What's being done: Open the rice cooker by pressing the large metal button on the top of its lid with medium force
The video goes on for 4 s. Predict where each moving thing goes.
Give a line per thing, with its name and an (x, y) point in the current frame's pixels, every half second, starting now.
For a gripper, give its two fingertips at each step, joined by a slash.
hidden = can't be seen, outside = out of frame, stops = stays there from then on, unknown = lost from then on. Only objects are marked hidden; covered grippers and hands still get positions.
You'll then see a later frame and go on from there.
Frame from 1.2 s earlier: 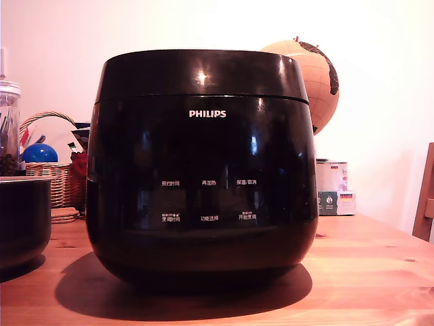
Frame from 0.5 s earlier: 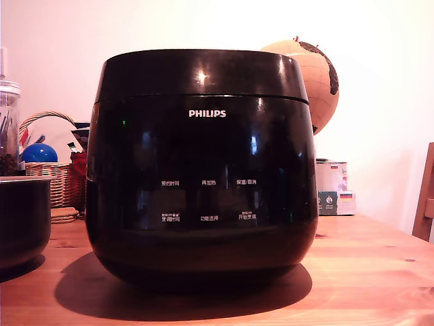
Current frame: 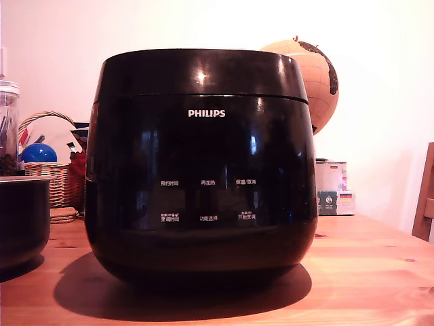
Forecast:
black rice cooker lid: (201, 74) (201, 74) (201, 74) (201, 74) (201, 74) (201, 74) (201, 72) (201, 65) (200, 49)
black robot gripper: outside outside outside (211, 44)/(212, 39) (212, 50)/(212, 46) (214, 55)/(212, 52) (213, 54)/(211, 50) (205, 42)/(203, 38) outside

